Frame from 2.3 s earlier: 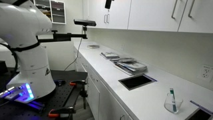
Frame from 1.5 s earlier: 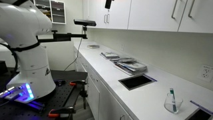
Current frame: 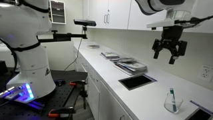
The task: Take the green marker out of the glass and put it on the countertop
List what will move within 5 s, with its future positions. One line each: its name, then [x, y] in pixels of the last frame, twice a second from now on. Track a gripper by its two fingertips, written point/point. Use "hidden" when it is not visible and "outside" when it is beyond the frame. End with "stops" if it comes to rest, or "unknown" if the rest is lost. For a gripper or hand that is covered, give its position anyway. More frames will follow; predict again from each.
gripper: [171, 64]/[156, 59] [169, 71]/[153, 64] [170, 89]/[153, 81] [174, 90]/[158, 84] [173, 90]/[158, 85] [175, 95]/[161, 92] [175, 95]/[166, 93] [175, 97]/[166, 94] [176, 97]/[167, 95] [174, 97]/[170, 96] [175, 98]/[170, 97]

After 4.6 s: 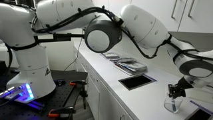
green marker: [173, 100] [173, 100] [173, 100] [174, 100] [176, 98] [184, 91] [171, 78] [149, 80] [152, 86] [154, 92] [151, 98]
clear glass: [173, 103] [173, 103] [173, 103] [173, 103] [174, 104] [178, 105] stops
gripper: [174, 97]/[170, 96] [175, 98]/[170, 97] [177, 99]/[170, 97] [175, 98]/[169, 97] [178, 98]/[175, 97] [187, 90]/[184, 90] [173, 78]/[170, 77] [149, 78]/[147, 77] [152, 85]/[150, 85] [157, 91]/[154, 90] [152, 97]/[149, 95]

